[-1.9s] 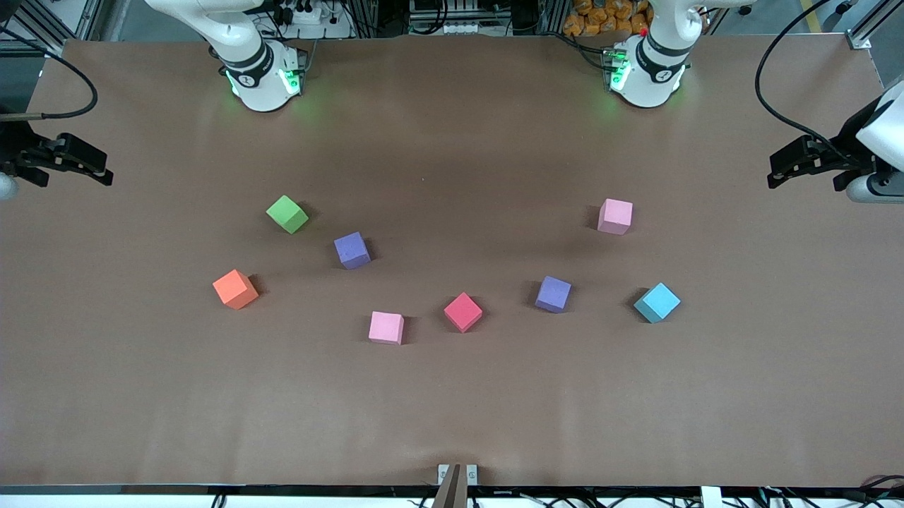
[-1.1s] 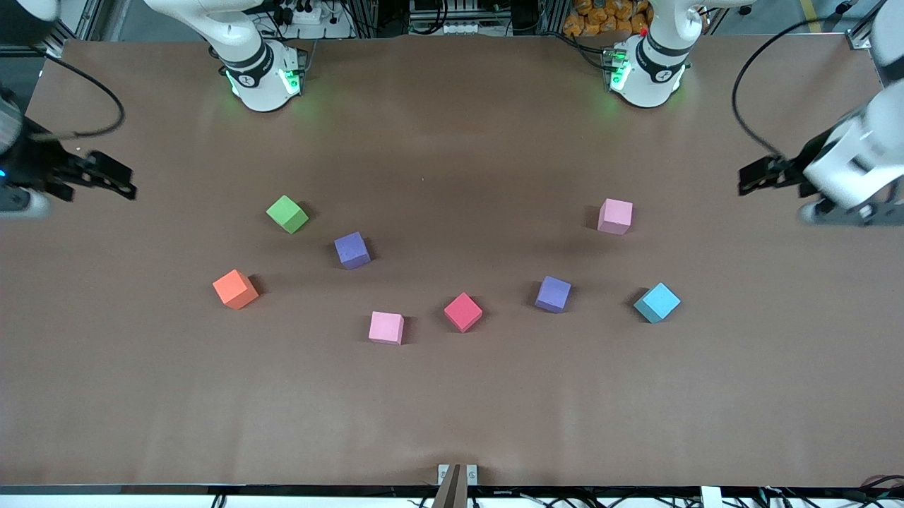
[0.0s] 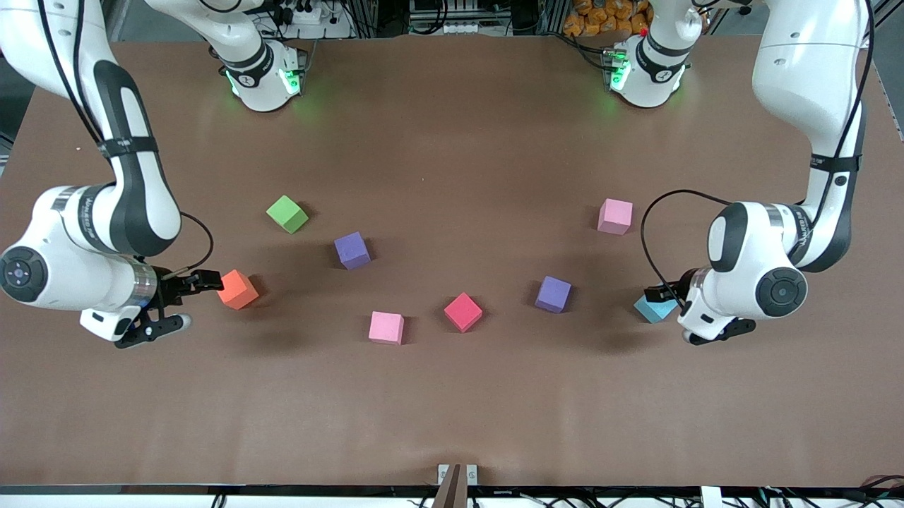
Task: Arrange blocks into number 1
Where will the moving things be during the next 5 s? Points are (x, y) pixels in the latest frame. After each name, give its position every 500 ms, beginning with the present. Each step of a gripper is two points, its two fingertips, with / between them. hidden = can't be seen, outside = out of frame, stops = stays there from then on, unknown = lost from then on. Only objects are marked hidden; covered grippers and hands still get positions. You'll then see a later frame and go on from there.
cyan block: (657, 302) (657, 302) (657, 302) (657, 302) (629, 293) hidden (442, 168) (422, 151) (421, 142) hidden (421, 141)
orange block: (236, 289) (236, 289) (236, 289) (236, 289) (236, 289) (236, 289) (233, 292) (226, 296) (246, 270) (264, 226) (330, 207)
robot's left gripper: (652, 292)/(690, 282) (655, 307)/(686, 285) (648, 313)/(675, 288) (646, 308)/(668, 289) (628, 305)/(650, 294) (533, 244)/(559, 238) (456, 182)/(479, 176) (420, 154)/(442, 149) (412, 139)/(433, 139) (412, 158)/(446, 156) (490, 260)/(525, 244)
robot's right gripper: (182, 300)/(220, 286) (198, 296)/(234, 283) (205, 298)/(239, 285) (210, 302)/(244, 287) (217, 300)/(250, 285) (220, 299)/(253, 284) (224, 298)/(246, 288) (216, 301)/(241, 297) (237, 271)/(262, 274) (253, 225)/(277, 229) (317, 202)/(341, 206)

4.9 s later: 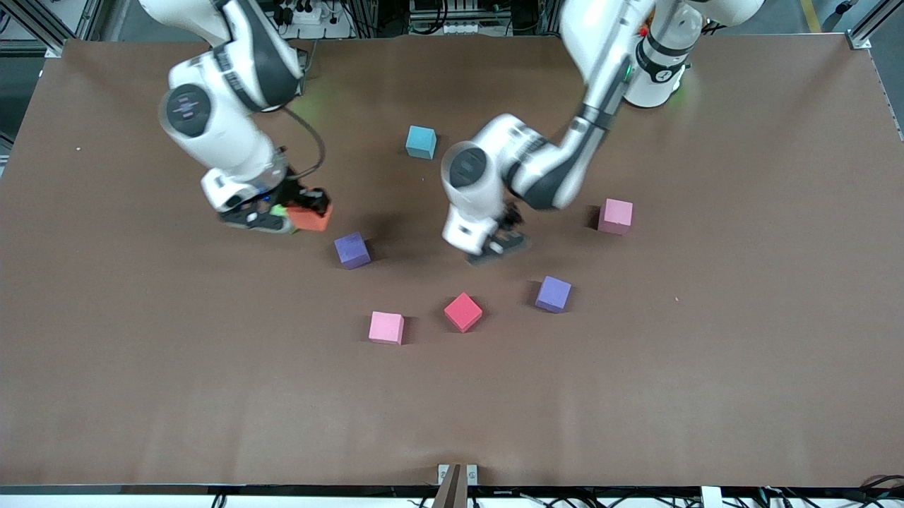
orange block: (309, 213) (395, 186) (407, 183) (412, 176) (417, 165) (418, 160) (418, 158) (418, 158) hidden hidden (418, 158)
purple block: (552, 294) hidden hidden hidden (552, 294) hidden hidden hidden hidden hidden (418, 183)
robot's left gripper: (468, 240)/(503, 227) (527, 291)/(557, 266) (533, 310)/(551, 278) (541, 314)/(558, 281) (543, 311)/(559, 278) (544, 305)/(555, 284) (516, 289)/(532, 270) (469, 251)/(490, 238) (429, 203)/(452, 202) (408, 181)/(429, 184) (407, 180)/(428, 183)
robot's right gripper: (297, 210)/(321, 213) (385, 182)/(409, 185) (404, 184)/(426, 187) (401, 175)/(422, 179) (406, 165)/(427, 168) (407, 164)/(428, 166) (407, 160)/(432, 163) (382, 169)/(418, 173) (316, 203)/(353, 199) (299, 221)/(336, 215) (305, 233)/(342, 226)

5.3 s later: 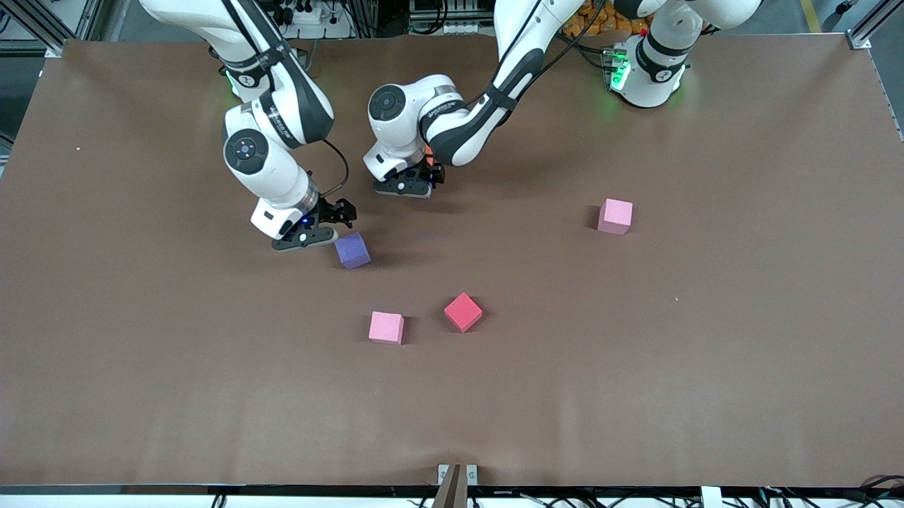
purple block: (352, 250) (352, 250) (352, 250) (352, 250) (352, 250) (352, 250) (376, 242) (409, 218) (417, 208) stops
robot's left gripper: (403, 182)/(433, 185) (406, 209)/(442, 207) (446, 268)/(482, 256) (447, 304)/(483, 289) (446, 313)/(481, 297) (491, 303)/(528, 290) (572, 255)/(611, 256) (601, 226)/(638, 235) (593, 216)/(629, 226) (594, 213)/(629, 223) (601, 208)/(625, 215)
robot's right gripper: (313, 233)/(349, 225) (320, 243)/(356, 235) (326, 249)/(362, 240) (335, 250)/(370, 241) (338, 249)/(372, 240) (338, 249)/(366, 241) (365, 239)/(388, 235) (401, 210)/(425, 210) (406, 204)/(430, 203) (408, 198)/(431, 197) (403, 195)/(434, 193)

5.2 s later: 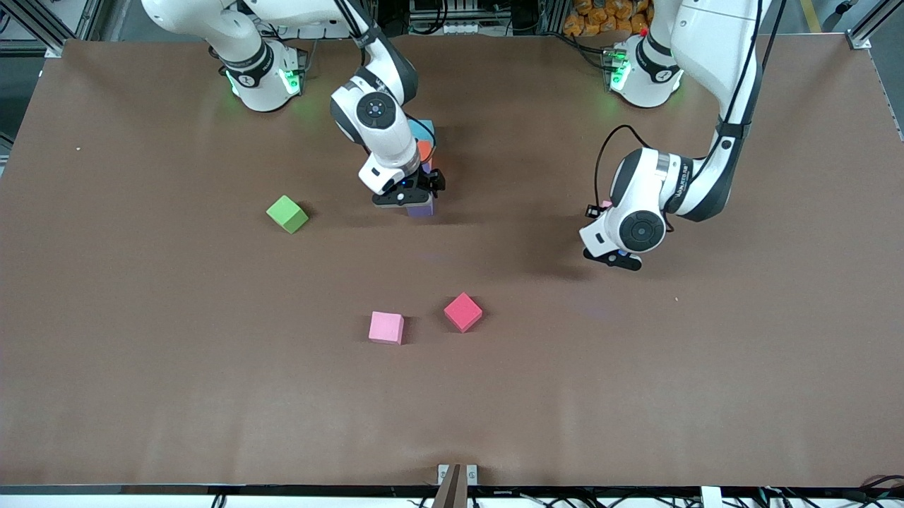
pink block: (614, 216) (576, 233) (510, 242) (474, 246) (452, 243) (445, 239) (440, 235) (434, 231) stops
robot's left gripper: (599, 213)/(623, 218) (567, 228)/(591, 231) (501, 232)/(526, 233) (456, 239)/(479, 239) (437, 235)/(460, 236) (423, 225)/(446, 224) (419, 224)/(442, 222) (413, 221)/(436, 219) stops
robot's right gripper: (400, 197)/(434, 195) (363, 210)/(399, 213) (291, 219)/(330, 221) (209, 229)/(254, 234) (124, 232)/(176, 231) (77, 215)/(130, 214) (66, 213)/(119, 215) (70, 216)/(122, 217) stops

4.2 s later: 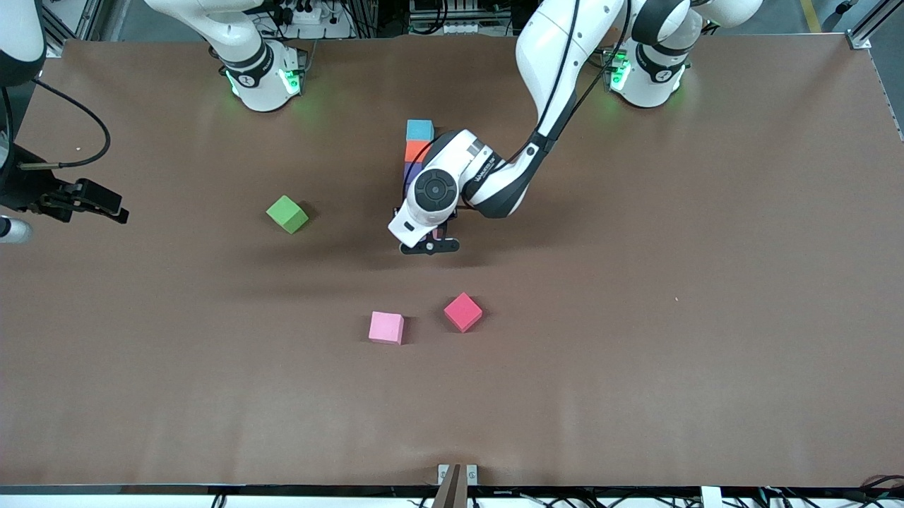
pink block: (429, 229) (428, 229) (428, 229) (426, 228) (415, 225) stops
robot's left gripper: (410, 219)/(432, 218) (410, 219)/(433, 218) (410, 219)/(432, 218) (407, 219)/(430, 218) (391, 215)/(426, 216) (391, 219)/(426, 219) (389, 224)/(426, 223) (448, 261)/(488, 251) (565, 324)/(604, 303) (657, 317)/(699, 300) (698, 274)/(742, 258)
robot's right gripper: (73, 217)/(125, 218) (74, 218)/(126, 219) (74, 218)/(126, 219) (75, 219)/(127, 220) (76, 219)/(127, 220) (76, 219)/(128, 220) (76, 219)/(127, 221) (71, 219)/(123, 220) (50, 205)/(105, 206) (52, 195)/(108, 198) (59, 195)/(115, 199)

